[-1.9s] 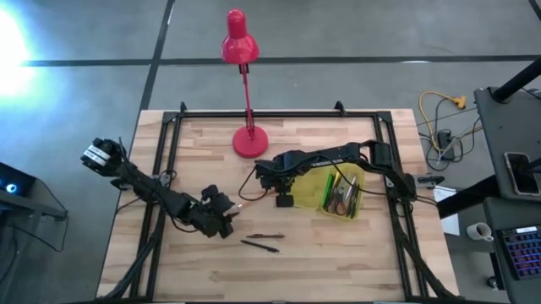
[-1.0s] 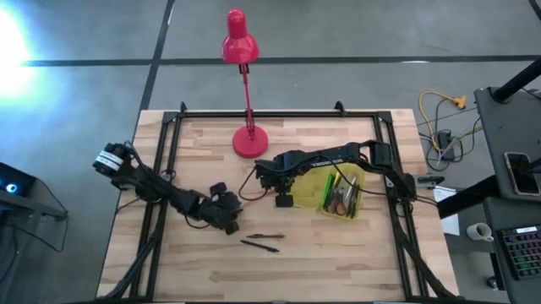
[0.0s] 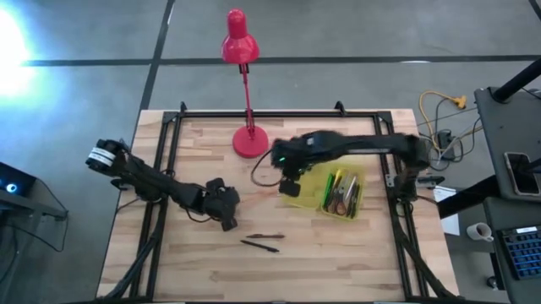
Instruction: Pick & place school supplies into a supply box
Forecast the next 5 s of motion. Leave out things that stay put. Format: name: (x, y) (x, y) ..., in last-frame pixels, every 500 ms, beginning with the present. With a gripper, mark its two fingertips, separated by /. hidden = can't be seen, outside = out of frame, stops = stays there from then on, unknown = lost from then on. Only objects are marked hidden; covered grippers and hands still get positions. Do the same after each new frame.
orange pencil: (254, 197) (254, 183) (260, 170) (248, 156) (245, 155) (243, 154) (249, 159) (283, 181) (313, 198) (319, 194) (320, 191)
yellow plastic supply box: (325, 187) (325, 187) (325, 187) (325, 187) (309, 186) stops
robot's left gripper: (237, 204)/(237, 204) (240, 195)/(240, 196) (243, 185)/(243, 185) (230, 175)/(230, 176) (228, 174)/(228, 175) (227, 173)/(228, 174) (235, 178)/(235, 178) (264, 187)/(264, 187) (299, 211)/(299, 211) (309, 201)/(309, 201) (307, 199)/(308, 200)
robot's right gripper: (284, 175)/(284, 174) (325, 169)/(325, 169) (340, 192)/(341, 192) (329, 190)/(329, 190) (312, 187)/(312, 186) (295, 183)/(295, 183) (323, 186)/(323, 186) (339, 181)/(339, 181) (341, 182)/(341, 182) (355, 178)/(356, 177) (355, 176)/(356, 176)

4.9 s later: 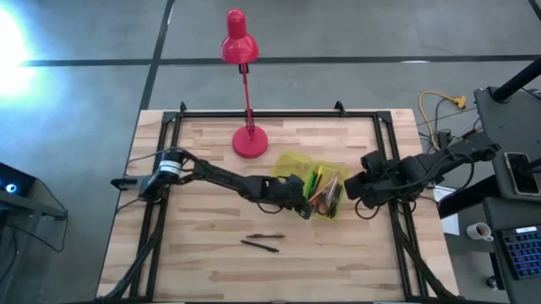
robot's left gripper: (307, 202)/(308, 202) (312, 198)/(314, 198) (289, 199)/(292, 204) (245, 196)/(247, 200) (229, 207)/(231, 211) (226, 209)/(227, 213) (225, 209)/(227, 214) (228, 211)/(229, 216) (232, 210)/(233, 214) (233, 210)/(234, 215) (239, 226)/(238, 231)
robot's right gripper: (355, 176)/(356, 176) (355, 176)/(356, 176) (348, 186)/(348, 185) (307, 232)/(307, 232) (286, 245)/(285, 236) (274, 239)/(274, 227) (276, 235)/(276, 234) (297, 193)/(297, 193) (308, 202)/(309, 203) (305, 195)/(310, 197) (296, 205)/(301, 198)

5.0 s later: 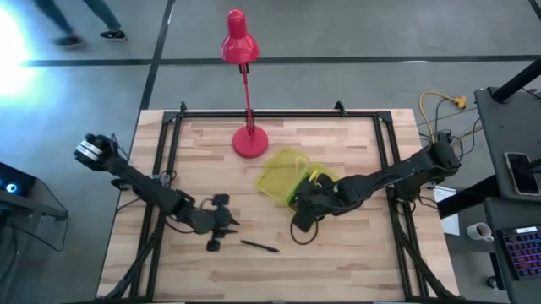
black pen: (260, 246) (260, 246) (260, 245) (268, 236) (300, 202) (311, 189) (307, 190) (303, 191) (303, 191) (304, 191) (308, 192)
robot's left gripper: (239, 226)/(238, 231) (255, 244)/(253, 249) (256, 242)/(255, 247) (263, 233)/(263, 234) (304, 196)/(304, 196) (315, 193)/(318, 194) (290, 185)/(293, 190) (244, 191)/(247, 192) (234, 179)/(238, 178) (239, 177)/(243, 177) (257, 180)/(261, 182)
robot's right gripper: (296, 205)/(301, 198) (315, 211)/(322, 202) (321, 216)/(328, 207) (344, 194)/(353, 188) (349, 187)/(358, 184) (355, 183)/(365, 180) (356, 184)/(365, 180) (344, 208)/(353, 205) (330, 207)/(337, 207) (314, 195)/(319, 194) (313, 201)/(318, 200)

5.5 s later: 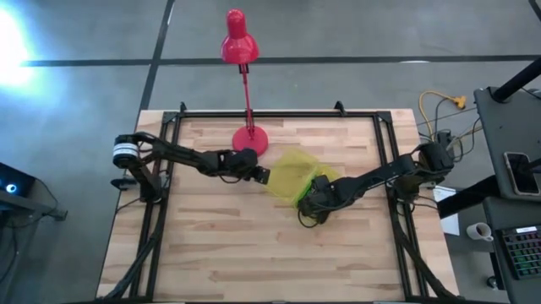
yellow plastic supply box: (306, 186) (308, 184) (307, 187) (306, 188) (306, 188) (310, 189) (318, 192) (327, 195) stops
robot's left gripper: (263, 175)/(267, 176) (268, 168)/(272, 169) (274, 165)/(277, 166) (254, 170)/(258, 171) (253, 176)/(257, 177) (262, 180)/(266, 182) (273, 181)/(277, 183) (293, 177)/(296, 179) (297, 178)/(300, 180) (300, 186)/(302, 188) (303, 184)/(306, 186)
robot's right gripper: (314, 202)/(319, 201) (315, 202)/(319, 201) (315, 204)/(319, 202) (329, 197)/(333, 195) (346, 202)/(350, 201) (347, 204)/(351, 203) (336, 201)/(339, 200) (335, 204)/(338, 203) (326, 201)/(328, 198) (319, 199)/(322, 196) (327, 201)/(329, 198)

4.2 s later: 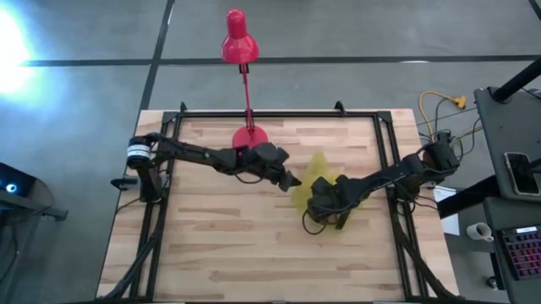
orange pencil: hidden hidden hidden (329, 204) (336, 204) (343, 204) (344, 204) (342, 203) (340, 203) (342, 202) (344, 200)
brown pen: hidden hidden hidden (332, 203) (338, 203) (344, 203) stops
black pen: hidden hidden hidden (328, 202) (334, 202) (340, 202) (341, 201) stops
robot's left gripper: (298, 182)/(300, 184) (302, 185)/(304, 187) (305, 183)/(307, 185) (306, 184)/(308, 186) (306, 185)/(309, 187) (315, 191)/(317, 193) (301, 183)/(304, 187) (277, 177)/(281, 179) (281, 185)/(285, 188) (287, 185)/(290, 188) (291, 179)/(295, 181)
robot's right gripper: (320, 199)/(323, 196) (320, 199)/(322, 197) (335, 199)/(338, 196) (355, 202)/(359, 200) (387, 224)/(390, 224) (375, 232)/(379, 231) (364, 226)/(368, 225) (376, 215)/(379, 214) (367, 215)/(370, 214) stops

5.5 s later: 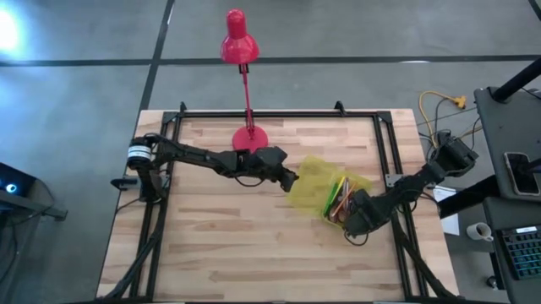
orange pencil: (343, 201) (338, 198) (324, 193) (320, 192) (316, 191) (312, 192) (307, 195) (302, 199) (299, 203) (298, 207) (297, 210)
brown pen: (341, 201) (336, 199) (323, 193) (318, 191) (314, 190) (310, 191) (305, 195) (300, 199) (297, 203) (295, 206) (294, 209)
black pen: (336, 198) (330, 197) (319, 190) (314, 187) (310, 186) (307, 188) (302, 192) (296, 197) (293, 201) (292, 204) (291, 208)
yellow plastic supply box: (330, 193) (326, 193) (316, 185) (313, 183) (309, 182) (302, 185) (296, 190) (291, 195) (287, 200) (284, 203) (281, 206)
robot's left gripper: (295, 175)/(298, 178) (280, 176)/(284, 179) (270, 176)/(274, 179) (280, 172)/(284, 174) (276, 177)/(280, 180) (267, 203)/(270, 206) (270, 183)/(274, 187) (265, 207)/(268, 210) (255, 222)/(258, 226) (226, 199)/(231, 201) (231, 208)/(235, 208)
robot's right gripper: (369, 214)/(371, 212) (364, 210)/(366, 208) (343, 204)/(344, 202) (340, 204)/(341, 201) (339, 204)/(341, 201) (341, 203)/(342, 201) (338, 202)/(340, 200) (339, 204)/(341, 202) (333, 206)/(335, 204) (322, 207)/(323, 205) (305, 206)/(307, 204)

